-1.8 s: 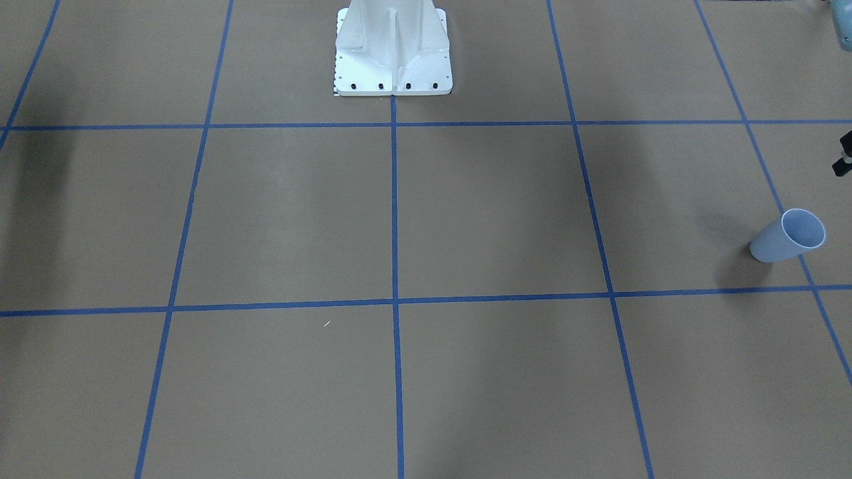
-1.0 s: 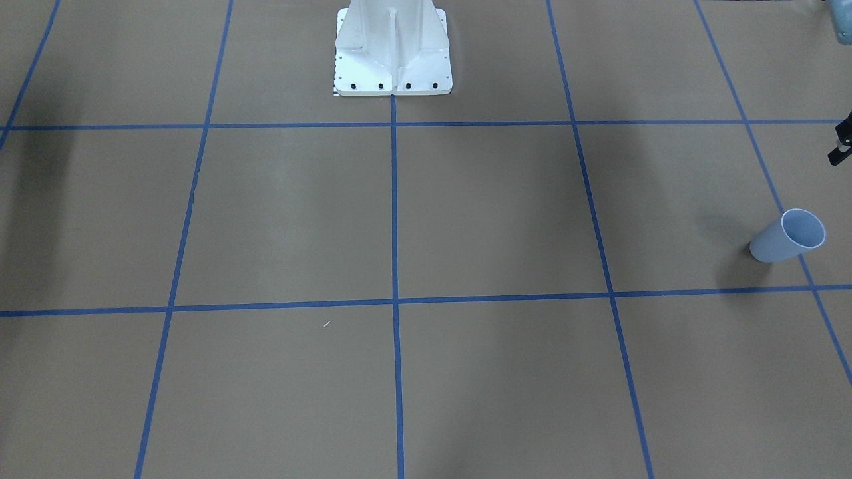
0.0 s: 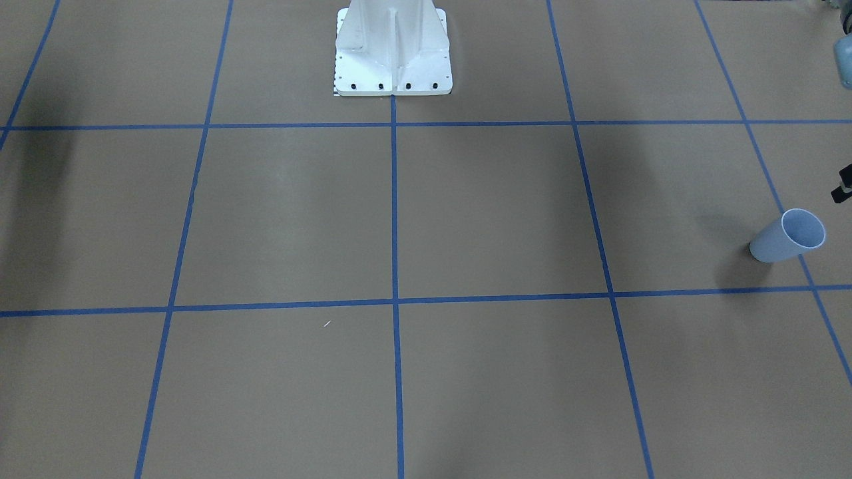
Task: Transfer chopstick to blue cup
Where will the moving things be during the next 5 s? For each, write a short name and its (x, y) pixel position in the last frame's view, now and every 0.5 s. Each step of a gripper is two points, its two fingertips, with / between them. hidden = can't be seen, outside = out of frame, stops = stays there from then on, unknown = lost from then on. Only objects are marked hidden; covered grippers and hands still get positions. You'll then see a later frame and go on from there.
blue cup: (787, 236) (787, 236) (787, 236) (785, 236) (780, 236) (664, 234) (516, 232) (458, 221) (420, 208) (392, 198) (392, 198)
robot's left gripper: outside/(835, 200) outside/(811, 240) (843, 237)/(799, 235) (836, 230)/(797, 228) (810, 234)/(804, 234) (753, 242)/(751, 242) (554, 230)/(552, 230) (424, 197)/(421, 197) (411, 185)/(408, 186) (417, 180)/(402, 183) (458, 145)/(407, 147)

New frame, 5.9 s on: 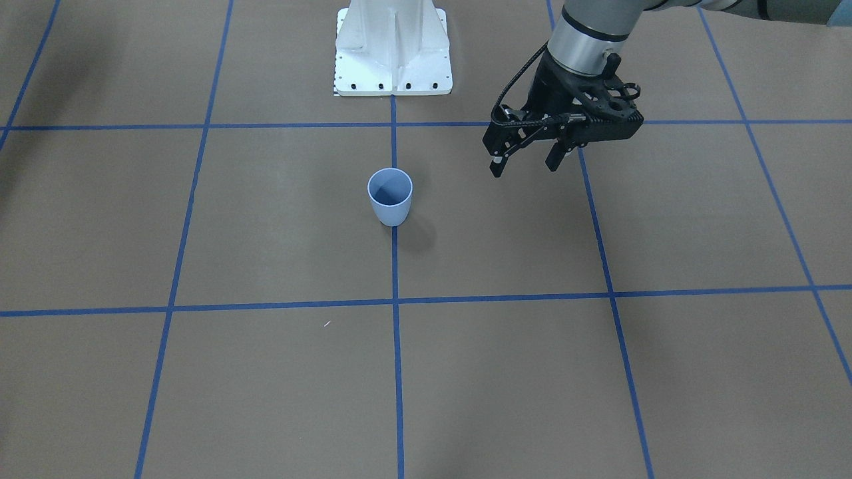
pink chopstick: hidden hidden hidden hidden hidden hidden hidden hidden (227, 167) (314, 160) (388, 155)
robot's left gripper: (548, 168)/(497, 172) (550, 169)/(499, 173) (552, 167)/(501, 172) (553, 166)/(502, 170) (551, 164)/(501, 169) (548, 165)/(498, 171) (569, 172)/(517, 175) (648, 193)/(593, 191) (679, 221)/(624, 220) (681, 232)/(626, 231) (680, 233)/(627, 233)
robot's right gripper: outside outside outside outside outside outside outside outside (222, 108)/(218, 107) (372, 103)/(368, 102) (381, 111)/(377, 110)

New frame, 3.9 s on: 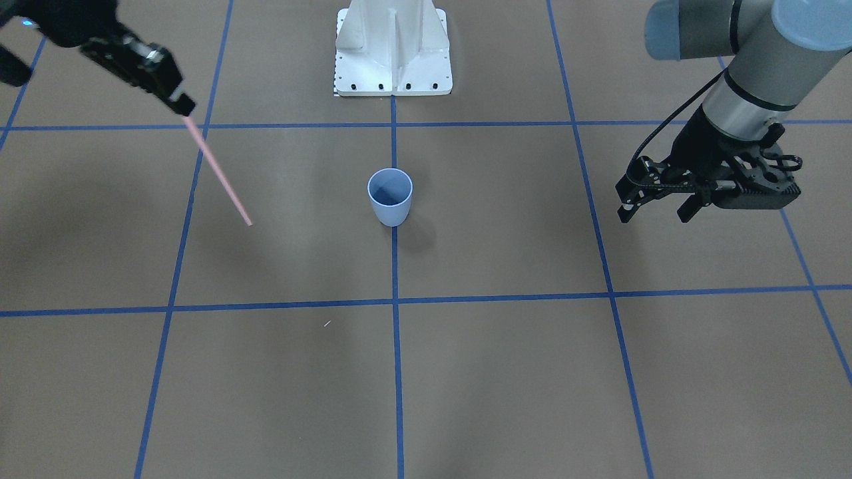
pink chopstick: (216, 168) (304, 161) (388, 154) (382, 159) (378, 162) (390, 162) (398, 162) stops
robot's left gripper: (678, 218)/(623, 217) (681, 231)/(626, 231) (680, 233)/(626, 233) (680, 233)/(626, 233) (679, 233)/(625, 233) (679, 233)/(626, 234) (698, 235)/(643, 233) (785, 240)/(725, 232) outside/(794, 227) outside/(805, 226) outside/(800, 221)
robot's right gripper: (191, 112)/(187, 111) (364, 102)/(359, 101) (382, 112)/(377, 110) (374, 114)/(369, 112) (376, 123)/(367, 119) (368, 133)/(337, 120) (249, 170)/(203, 155) (76, 210)/(17, 206) outside outside outside

